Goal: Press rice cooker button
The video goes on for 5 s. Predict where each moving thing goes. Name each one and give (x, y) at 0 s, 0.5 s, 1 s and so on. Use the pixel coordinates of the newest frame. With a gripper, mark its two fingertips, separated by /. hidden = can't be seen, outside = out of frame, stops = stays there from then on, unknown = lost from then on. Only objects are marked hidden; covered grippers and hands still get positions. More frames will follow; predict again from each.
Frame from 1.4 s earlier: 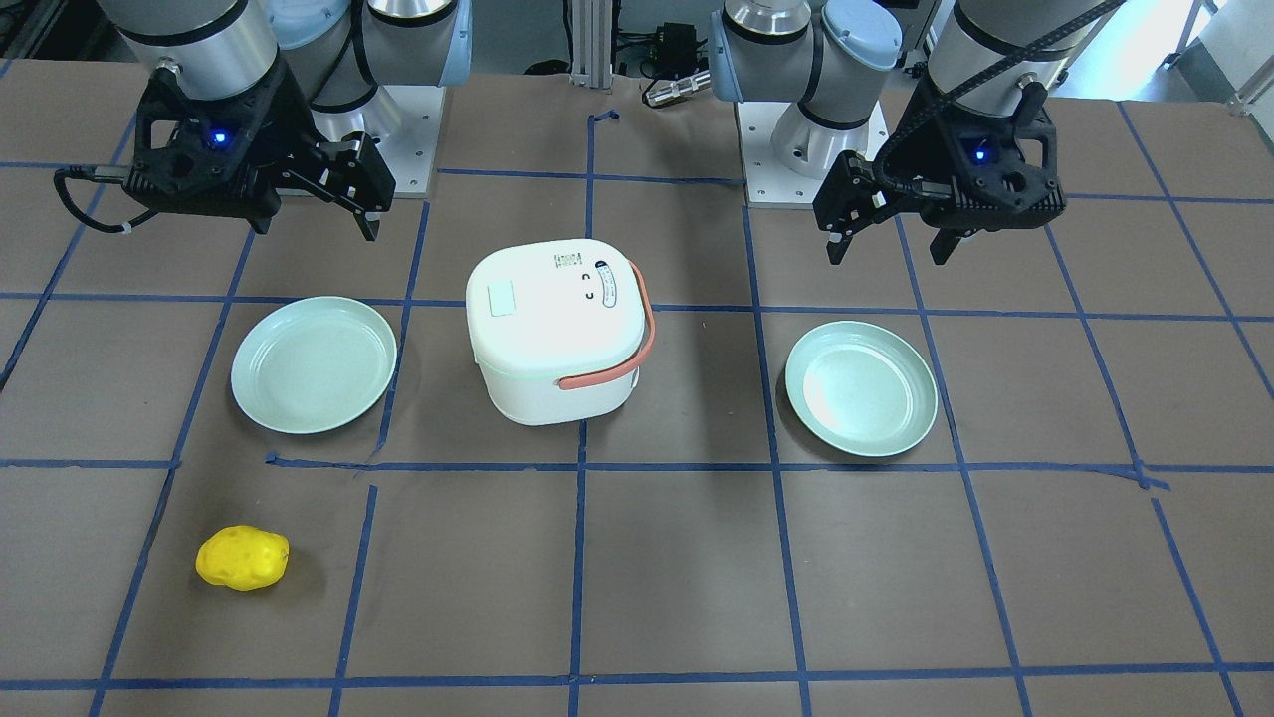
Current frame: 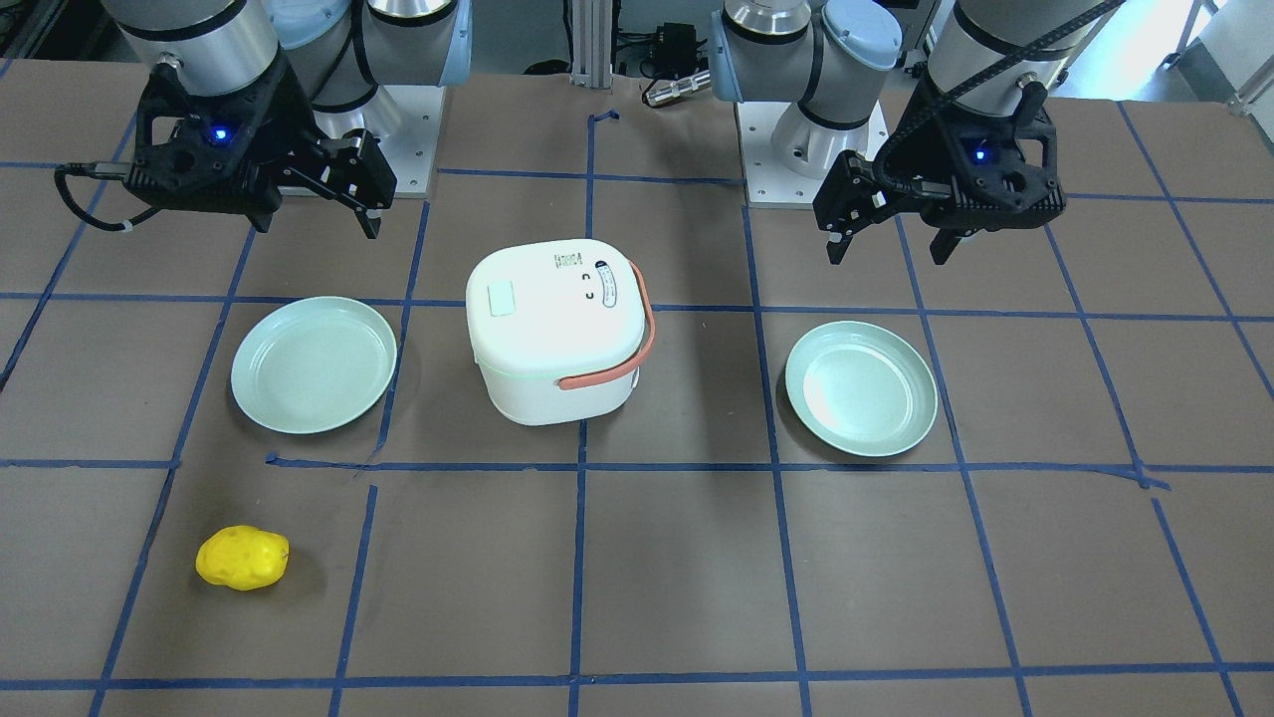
robot's right gripper: (370, 232)/(270, 225) (372, 229)/(273, 221) (382, 236)/(328, 232) (422, 249)/(422, 249) (459, 266)/(459, 266) (476, 279)/(476, 279) (481, 290)/(481, 290) (495, 293)/(495, 293) stops

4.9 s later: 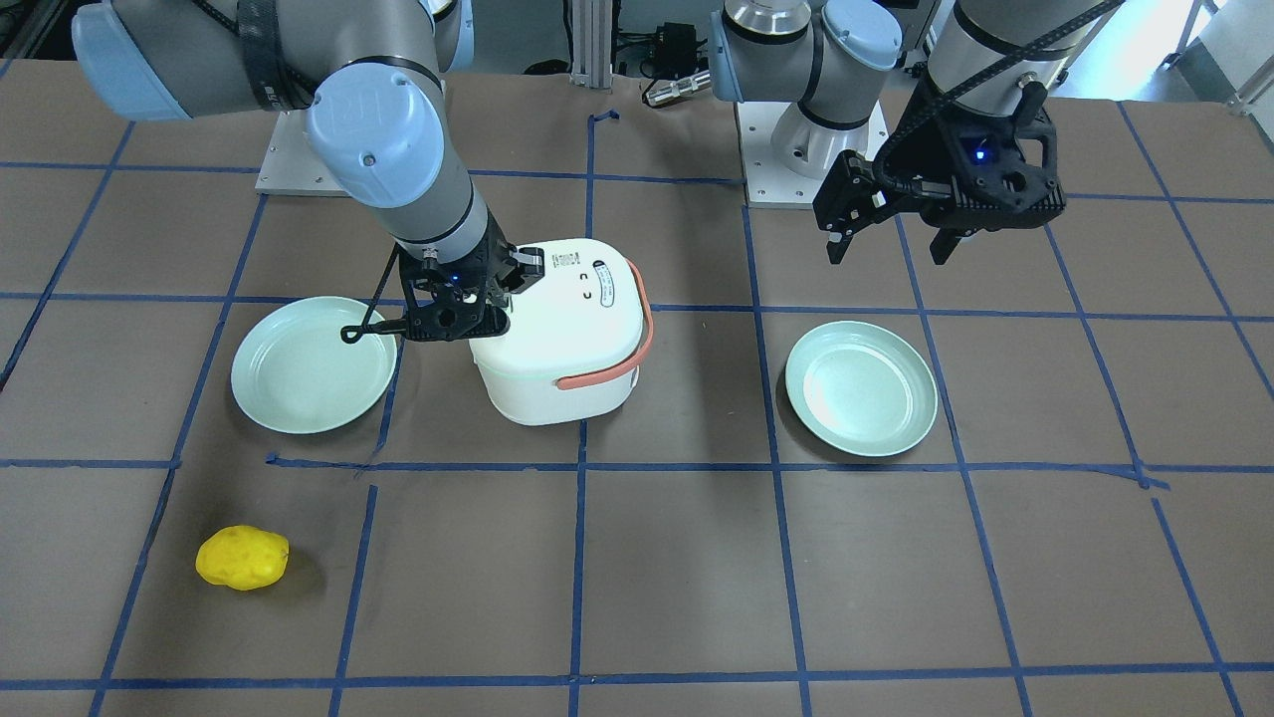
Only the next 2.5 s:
white rice cooker lid: (555, 305) (559, 295) (575, 279) (612, 253) (631, 239) (631, 239)
robot's right gripper: (499, 300)/(499, 300) (497, 299)/(497, 299) (483, 258)/(473, 258) (433, 251)/(360, 241) (362, 262)/(259, 248) (345, 255)/(240, 243)

